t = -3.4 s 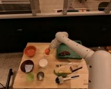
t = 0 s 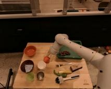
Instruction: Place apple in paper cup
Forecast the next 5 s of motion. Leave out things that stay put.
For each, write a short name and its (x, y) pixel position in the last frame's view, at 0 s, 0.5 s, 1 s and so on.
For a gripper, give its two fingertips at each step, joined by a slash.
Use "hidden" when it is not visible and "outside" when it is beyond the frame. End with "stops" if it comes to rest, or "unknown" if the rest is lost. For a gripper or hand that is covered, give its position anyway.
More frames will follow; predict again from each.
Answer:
red apple: (47, 60) (46, 60) (45, 60) (44, 60) (43, 62) (43, 62) (43, 62) (43, 62) (41, 61) (41, 66) (42, 65)
robot's right gripper: (49, 59)/(48, 58) (48, 58)/(48, 57) (47, 58)/(46, 58) (45, 60)/(44, 59) (44, 61)/(43, 60) (43, 61)/(42, 60) (43, 61)/(42, 60) (44, 62)/(41, 59) (48, 64)/(38, 57) stops

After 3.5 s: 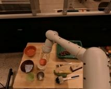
red apple: (43, 62) (41, 61) (41, 66) stops
robot's right gripper: (44, 62)/(41, 59) (48, 64)/(38, 57) stops

